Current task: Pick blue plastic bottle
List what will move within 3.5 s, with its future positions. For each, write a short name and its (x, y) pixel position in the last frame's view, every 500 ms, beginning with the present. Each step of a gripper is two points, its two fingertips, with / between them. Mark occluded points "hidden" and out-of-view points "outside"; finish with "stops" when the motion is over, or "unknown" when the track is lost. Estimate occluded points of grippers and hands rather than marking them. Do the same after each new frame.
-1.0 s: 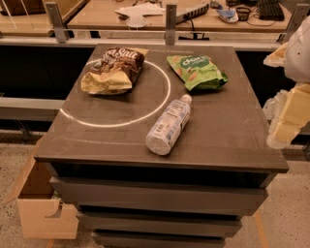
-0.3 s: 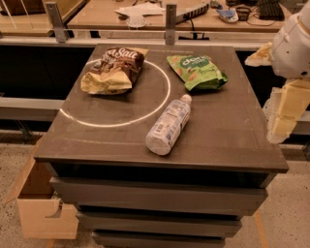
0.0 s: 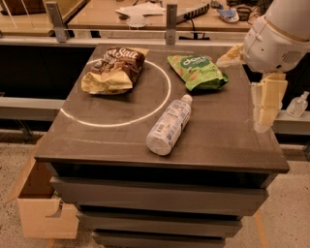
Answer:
clear plastic bottle with blue label: (170, 125) (170, 125) (170, 125) (170, 125) (170, 125) (168, 124) (165, 121) (169, 104)
robot gripper: (217, 64)/(260, 130) (209, 62)/(258, 128) (196, 64)/(248, 128) (176, 75)/(231, 129) (155, 85)/(214, 130) (146, 95)/(198, 129) (158, 106)/(181, 124) (165, 88)/(189, 107)

